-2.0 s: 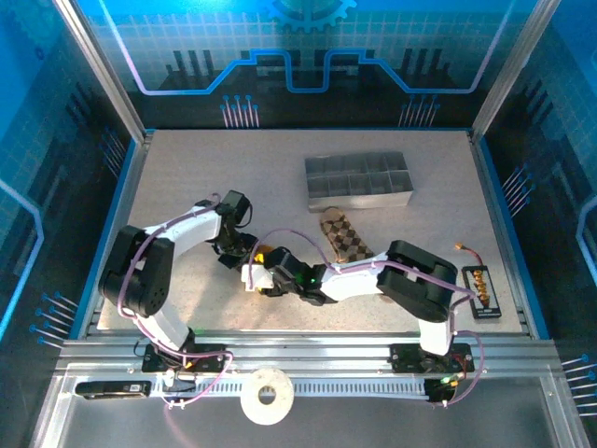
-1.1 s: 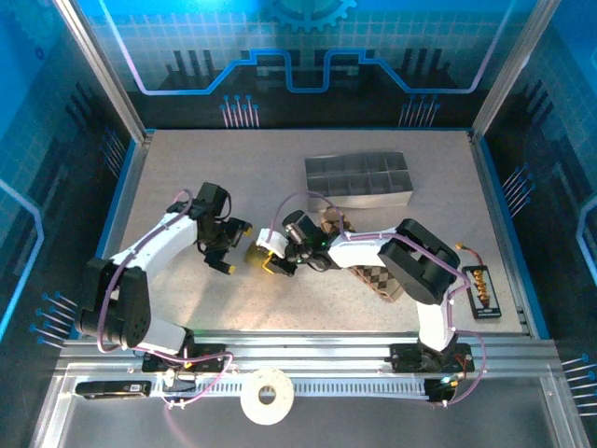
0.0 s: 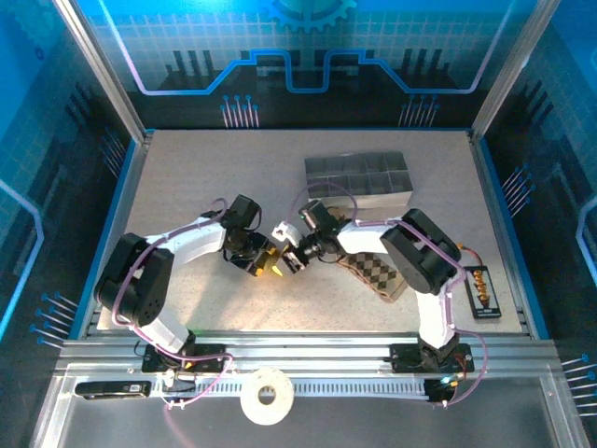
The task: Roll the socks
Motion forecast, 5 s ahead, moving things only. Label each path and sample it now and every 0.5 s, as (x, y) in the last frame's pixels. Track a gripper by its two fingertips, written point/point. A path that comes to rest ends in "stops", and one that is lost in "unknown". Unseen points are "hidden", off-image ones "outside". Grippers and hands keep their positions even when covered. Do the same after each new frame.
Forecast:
olive-green rolled sock: (271, 262) (272, 264) (272, 264) (270, 268) (274, 268) (296, 233) (304, 216) (312, 198) (318, 186) stops
robot's left gripper: (261, 269)/(270, 255) (260, 269)/(269, 256) (260, 270)/(269, 257) (255, 272)/(265, 258) (234, 253)/(251, 222) (226, 255)/(242, 225) (223, 236)/(242, 214) (222, 238)/(241, 218) (223, 235)/(242, 215) (226, 225)/(243, 207) (226, 217)/(244, 205)
robot's right gripper: (276, 268)/(280, 260) (280, 271)/(293, 253) (269, 264)/(278, 254) (270, 265)/(270, 265) (280, 273)/(281, 272) (303, 228)/(305, 228) (332, 186)/(333, 187) (320, 180)/(321, 182) (320, 183)/(321, 185) (321, 189)/(322, 190) (320, 187)/(323, 193)

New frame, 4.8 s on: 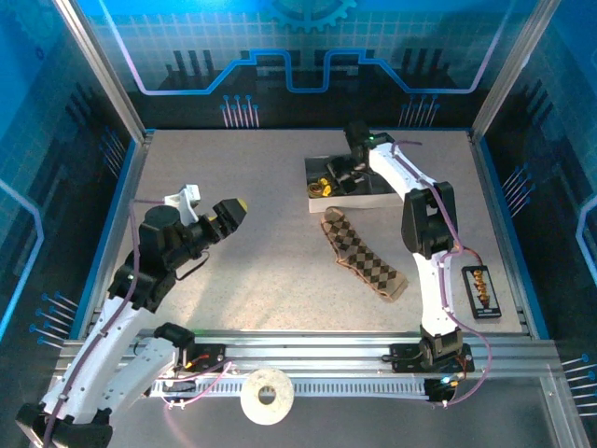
brown argyle sock: (361, 257) (361, 257) (361, 257) (358, 257) (335, 255) (275, 252) (276, 246) stops
robot's left gripper: (226, 217)/(244, 205) (226, 217)/(245, 205) (226, 217)/(245, 205) (236, 229)/(254, 216) (232, 234)/(250, 221) (228, 244)/(247, 229) (237, 263)/(254, 243) (251, 252)/(269, 232) (261, 231)/(279, 213) (241, 230)/(258, 209) (229, 275)/(241, 252)
robot's right gripper: (321, 190)/(322, 191) (317, 177)/(324, 193) (328, 172)/(334, 184) (359, 242)/(368, 249) (316, 259)/(326, 267) (263, 235)/(272, 250) (277, 215)/(296, 229) (299, 261)/(320, 264) (273, 282)/(292, 281) (289, 277)/(309, 257) (292, 296)/(291, 267)

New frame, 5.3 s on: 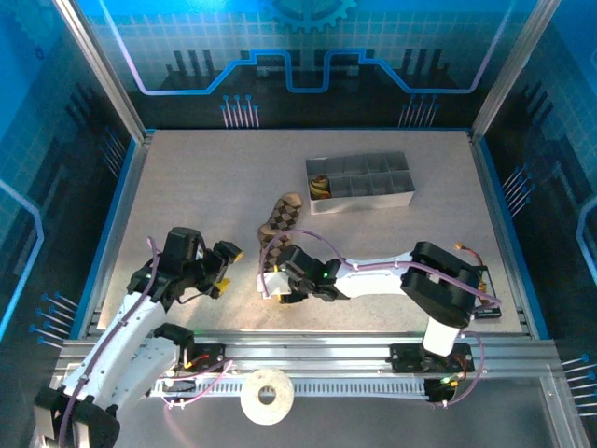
robot's left gripper: (228, 279)/(240, 256) (228, 281)/(240, 258) (230, 284)/(240, 263) (246, 279)/(251, 269) (260, 275)/(263, 270) (260, 278)/(263, 274) (257, 280)/(260, 276) (257, 279)/(260, 275) (235, 276)/(244, 258) (235, 286)/(242, 269) (251, 297)/(258, 275)
robot's right gripper: (281, 291)/(279, 271) (276, 283)/(276, 283) (274, 287)/(274, 286) (275, 281)/(275, 281) (276, 282)/(276, 281) (275, 284)/(280, 276) (280, 296)/(280, 273) (272, 286)/(270, 279) stops

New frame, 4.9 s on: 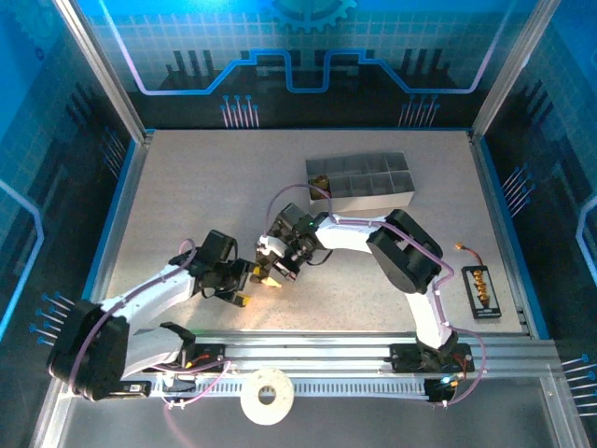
robot's left gripper: (249, 296)/(257, 275) (260, 285)/(260, 284) (255, 289)/(255, 289) (254, 286)/(254, 285) (243, 284)/(250, 262) (243, 281)/(249, 265) (249, 282)/(256, 269) (253, 276)/(253, 276) (250, 279)/(250, 279) (248, 278)/(248, 277) (226, 285)/(236, 262)
robot's right gripper: (272, 281)/(272, 281) (272, 285)/(272, 285) (283, 302)/(284, 281) (270, 293)/(270, 277) (264, 274)/(264, 274) (268, 277)/(268, 277) (267, 277)/(267, 277) (271, 281)/(275, 275) (274, 296)/(271, 275) (263, 277)/(263, 277) (263, 278)/(263, 278)

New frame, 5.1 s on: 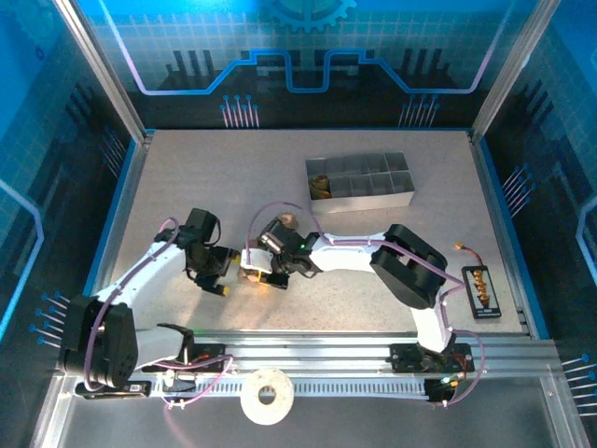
robot's left gripper: (227, 287)/(236, 265) (245, 284)/(253, 263) (252, 276)/(252, 275) (245, 287)/(246, 286) (245, 287)/(246, 286) (233, 295)/(243, 270) (236, 286)/(243, 264) (247, 284)/(252, 271) (248, 284)/(249, 282) (248, 286)/(249, 283) (239, 294)/(248, 273)
robot's right gripper: (262, 278)/(262, 277) (264, 275)/(264, 275) (267, 280)/(270, 275) (268, 300)/(265, 277) (259, 287)/(258, 282) (260, 283)/(260, 281) (259, 280)/(259, 279) (261, 278)/(261, 277) (274, 290)/(278, 270) (262, 292)/(260, 277) (258, 280)/(258, 279)

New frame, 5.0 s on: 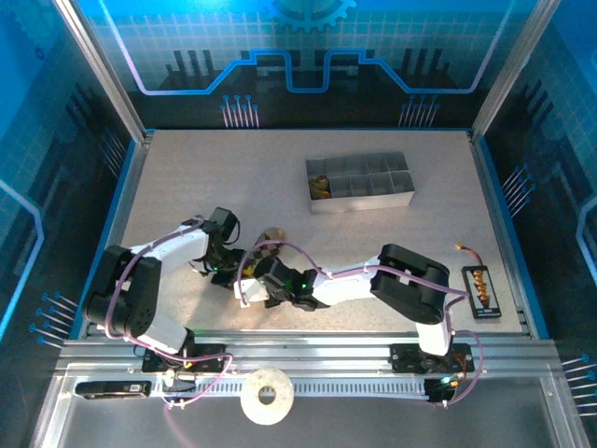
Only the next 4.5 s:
robot's left gripper: (245, 288)/(249, 279) (226, 294)/(234, 264) (239, 284)/(246, 263) (246, 279)/(248, 274) (246, 282)/(248, 278) (239, 288)/(248, 270) (230, 282)/(240, 256) (247, 281)/(256, 263) (252, 277)/(259, 265) (253, 276)/(260, 264)
robot's right gripper: (258, 281)/(258, 280) (259, 278)/(259, 278) (258, 273)/(258, 273) (268, 282)/(271, 268) (257, 293)/(257, 276) (256, 277)/(256, 276) (263, 270)/(263, 270) (265, 268)/(265, 268) (278, 281)/(283, 266) (267, 281)/(269, 263)

